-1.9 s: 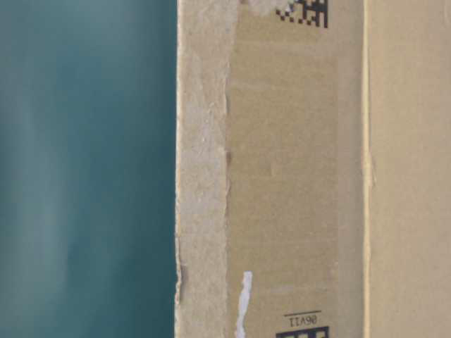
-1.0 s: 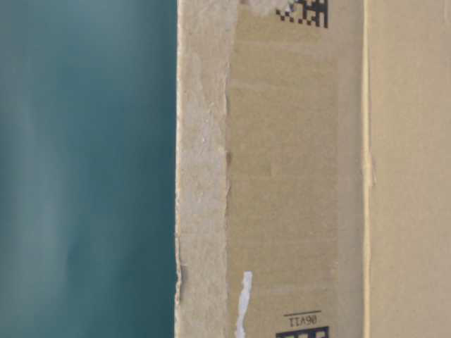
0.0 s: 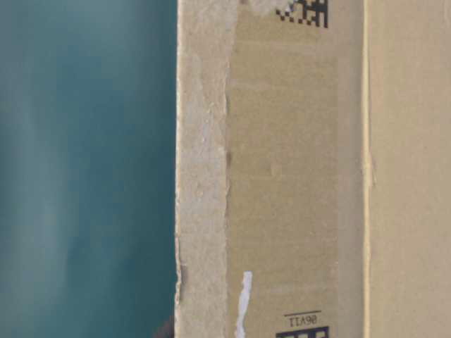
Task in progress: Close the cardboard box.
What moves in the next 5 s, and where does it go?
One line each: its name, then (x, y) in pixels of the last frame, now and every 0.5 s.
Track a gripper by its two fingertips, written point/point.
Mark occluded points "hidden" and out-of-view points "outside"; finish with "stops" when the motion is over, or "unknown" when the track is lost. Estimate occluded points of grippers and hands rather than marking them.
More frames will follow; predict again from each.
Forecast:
cardboard box: (314, 169) (314, 169) (314, 169) (314, 169) (314, 169) (314, 169) (314, 169) (314, 169) (314, 169) (322, 170) (348, 173)
left gripper: (194, 310)/(194, 310) (232, 291)/(232, 291) (271, 271)/(271, 271) (267, 204)/(268, 205) (270, 151)/(273, 153) (279, 139)/(283, 142) stops
right gripper: outside outside (289, 88)/(292, 85) (289, 88)/(292, 85) (289, 88)/(292, 85) (256, 83)/(260, 80) (148, 46)/(158, 43) outside outside (225, 13)/(235, 11) (309, 52)/(319, 47)

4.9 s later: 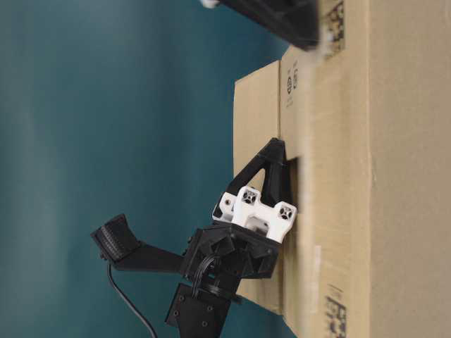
cardboard box: (349, 173) (345, 173) (341, 173) (341, 173) (341, 173) (333, 173) (345, 172) (359, 171) (362, 170) (365, 169) (366, 169)
left gripper: (277, 139)/(283, 142) (276, 137)/(284, 140) (174, 155)/(182, 159) (189, 190)/(195, 195) (213, 194)/(218, 198) (207, 196)/(212, 201) (238, 205)/(242, 210) (271, 214)/(275, 220) (283, 222)/(289, 228) (296, 230)/(302, 236) (301, 246)/(309, 252)
right gripper: (307, 50)/(317, 46) (314, 59)/(326, 53) (314, 61)/(326, 56) (314, 61)/(326, 56) (314, 61)/(326, 56) (314, 61)/(326, 56) (314, 61)/(326, 56) (311, 66)/(323, 61) (308, 74)/(318, 69) (304, 82)/(314, 76) (302, 86)/(312, 80)

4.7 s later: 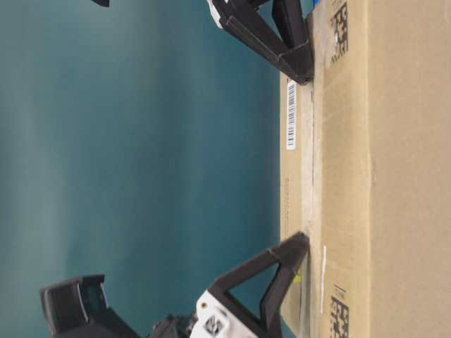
left gripper: (301, 233)/(308, 239) (301, 254)/(310, 261) (301, 276)/(312, 282) (301, 293)/(313, 298) stops

